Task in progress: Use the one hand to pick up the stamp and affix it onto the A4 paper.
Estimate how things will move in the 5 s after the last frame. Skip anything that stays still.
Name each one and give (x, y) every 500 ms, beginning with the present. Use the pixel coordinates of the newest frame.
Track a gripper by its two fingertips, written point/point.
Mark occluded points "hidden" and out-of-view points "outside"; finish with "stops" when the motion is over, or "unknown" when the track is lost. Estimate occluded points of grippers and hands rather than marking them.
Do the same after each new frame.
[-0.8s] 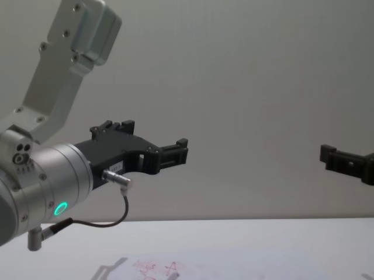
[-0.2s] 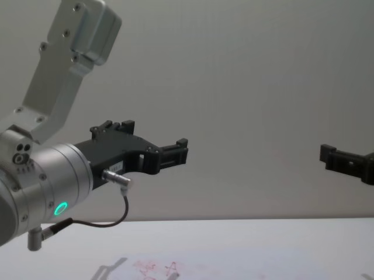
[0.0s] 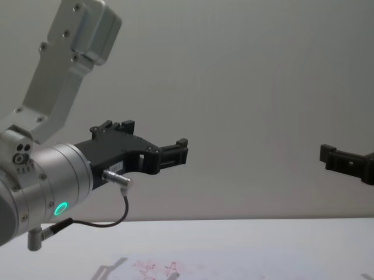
wooden stamp: hidden hidden hidden hidden hidden hidden hidden hidden hidden (346, 249) (320, 270)
right gripper: (324, 152)/(373, 134) (353, 171)/(373, 154) outside outside outside outside outside outside outside (337, 245)/(352, 239) (311, 269)/(326, 265)

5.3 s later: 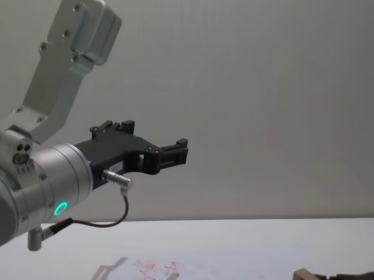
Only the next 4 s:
wooden stamp: (311, 279) (311, 279) (303, 243) hidden hidden hidden hidden hidden hidden
right gripper: (303, 279)/(318, 279) (303, 279)/(317, 279) (294, 238)/(309, 234) outside outside outside outside outside outside

